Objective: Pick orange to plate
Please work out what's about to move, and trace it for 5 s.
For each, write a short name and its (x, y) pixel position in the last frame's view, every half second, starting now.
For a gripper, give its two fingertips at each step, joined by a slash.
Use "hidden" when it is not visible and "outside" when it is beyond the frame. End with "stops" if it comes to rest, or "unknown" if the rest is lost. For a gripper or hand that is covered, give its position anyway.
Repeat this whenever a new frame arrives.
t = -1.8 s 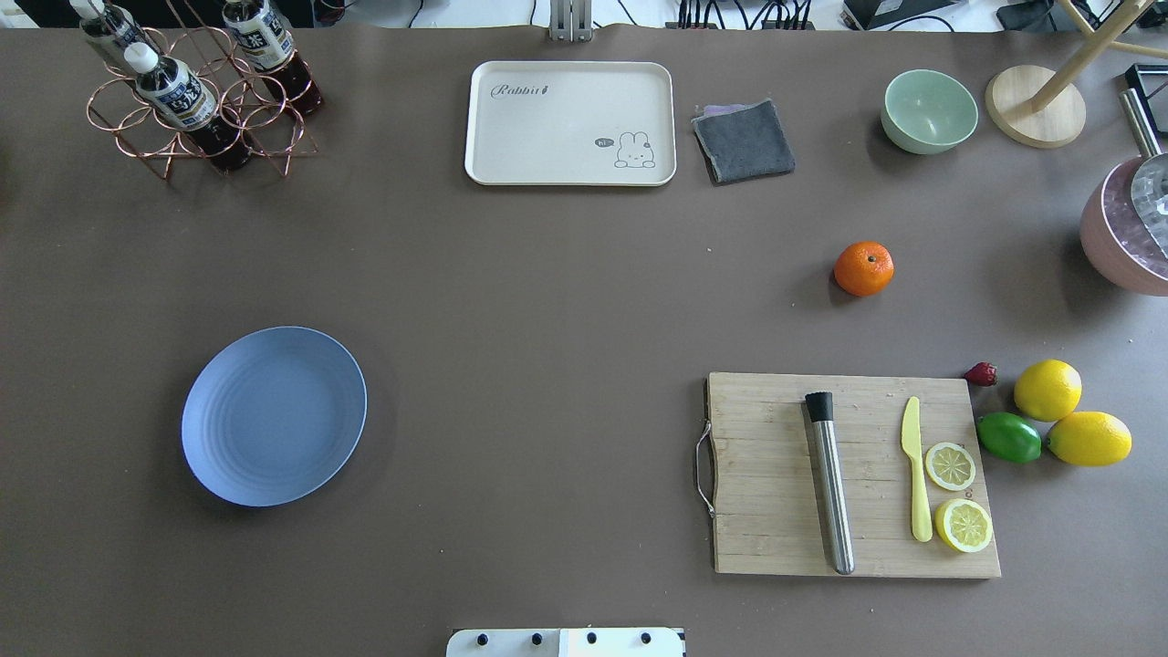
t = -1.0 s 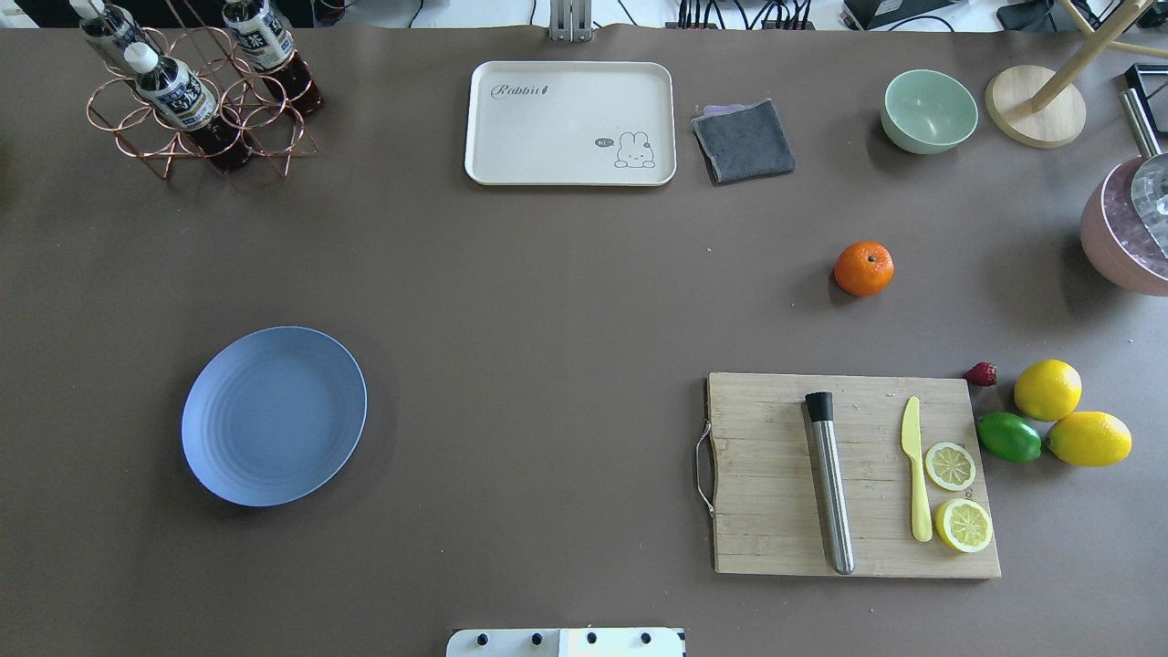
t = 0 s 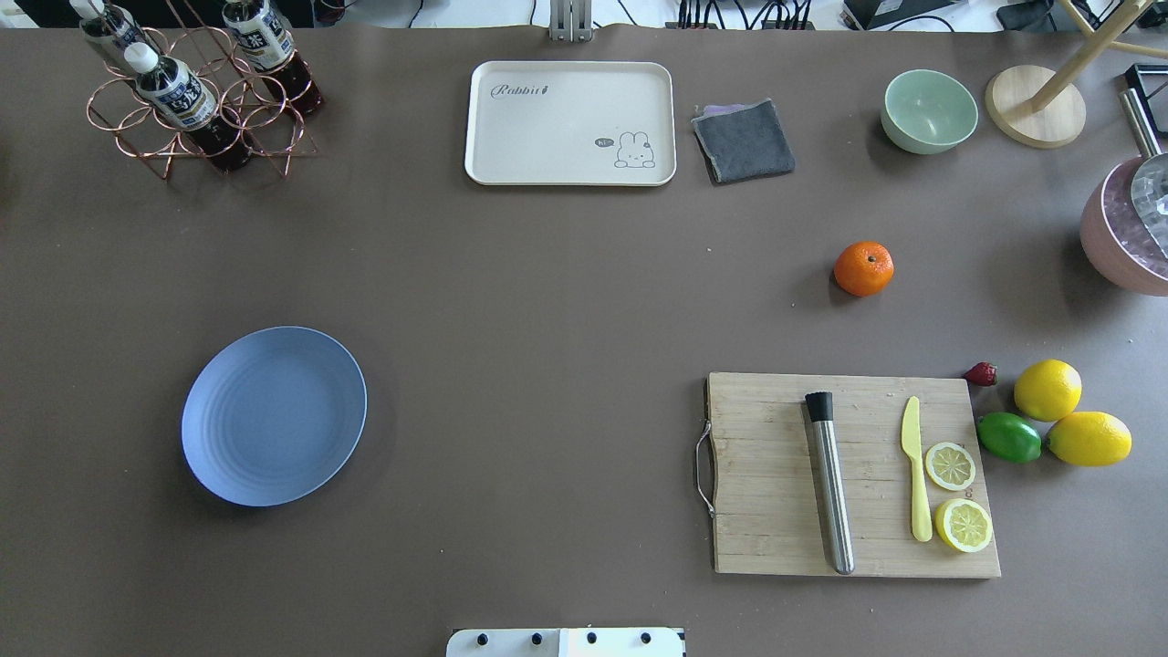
blue plate: (274, 416) (274, 416) (274, 416) (274, 416) (274, 416) (274, 416) (274, 416) (275, 415) (335, 379) (504, 316) (563, 298)
robot's left gripper: outside outside outside outside/(25, 311) (120, 371)/(168, 373) (183, 392)/(219, 393) (202, 399)/(221, 400) (208, 400)/(210, 400) (259, 373)/(261, 373) (430, 318)/(432, 318) (491, 302)/(493, 301)
robot's right gripper: outside outside outside (1119, 225)/outside (1037, 236)/(1119, 234) (1022, 239)/(1101, 236) stops

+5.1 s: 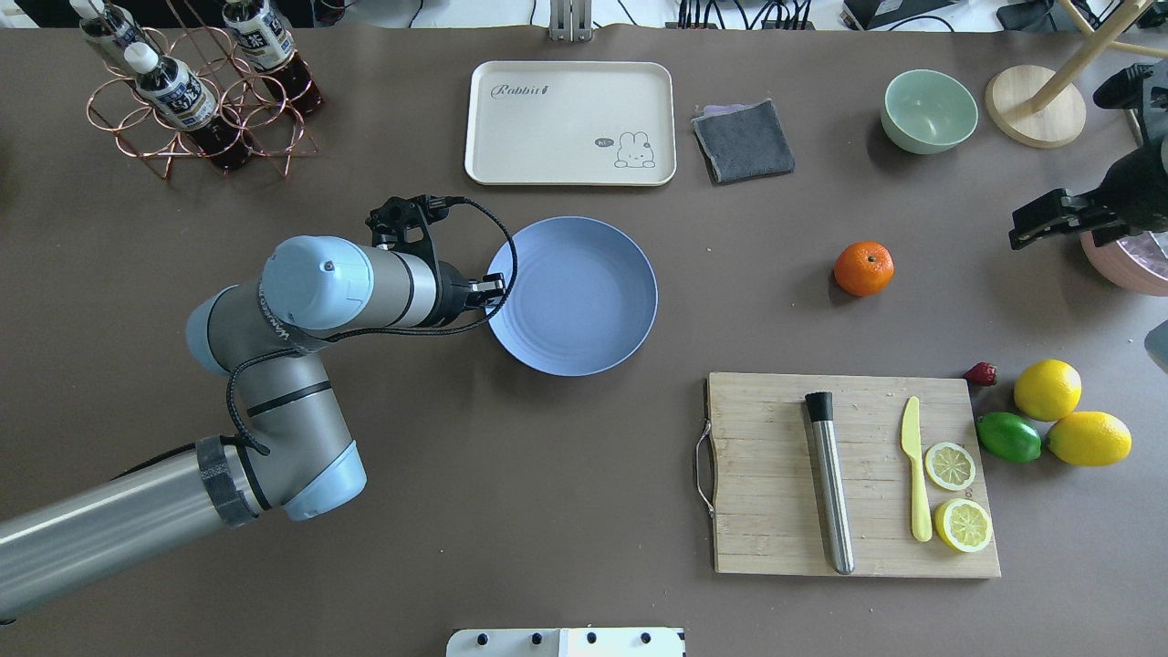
orange: (863, 268) (863, 268) (863, 268) (863, 268) (863, 268) (863, 268) (863, 268) (863, 268) (863, 268) (863, 268) (836, 256)
robot's left gripper: (493, 303)/(495, 303) (462, 309)/(498, 302) (217, 257)/(275, 255) outside outside outside outside outside outside outside outside
robot's right gripper: (1014, 242)/(1091, 238) (1003, 242)/(1080, 238) (952, 230)/(1025, 223) (941, 233)/(1014, 225) (942, 236)/(1015, 229) (932, 242)/(1003, 236) (846, 244)/(910, 243) (836, 251)/(898, 250) (831, 264)/(892, 262) (828, 271)/(887, 270) (811, 253)/(862, 255)

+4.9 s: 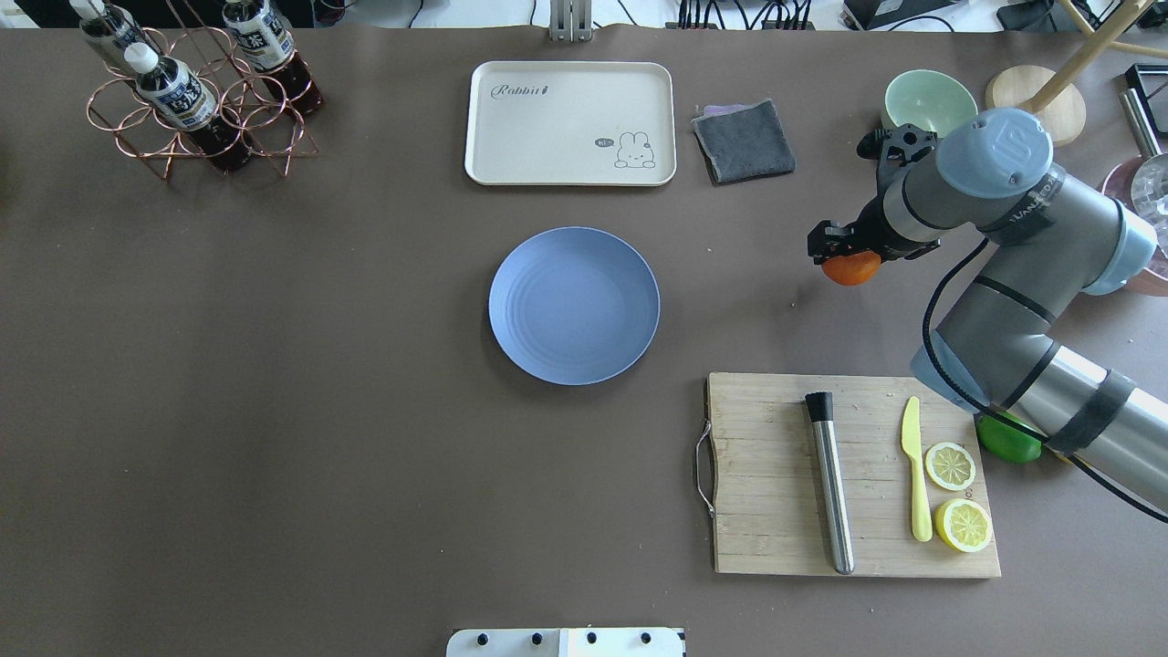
orange: (850, 257) (732, 247) (650, 275) (571, 306) stops
robot's right gripper: (816, 257)/(866, 259) (706, 240)/(759, 252) (578, 266)/(627, 286) (548, 298)/(596, 318) (552, 301)/(600, 319) (548, 276)/(611, 294) (660, 194)/(731, 208) (978, 180)/(1055, 173) outside outside outside

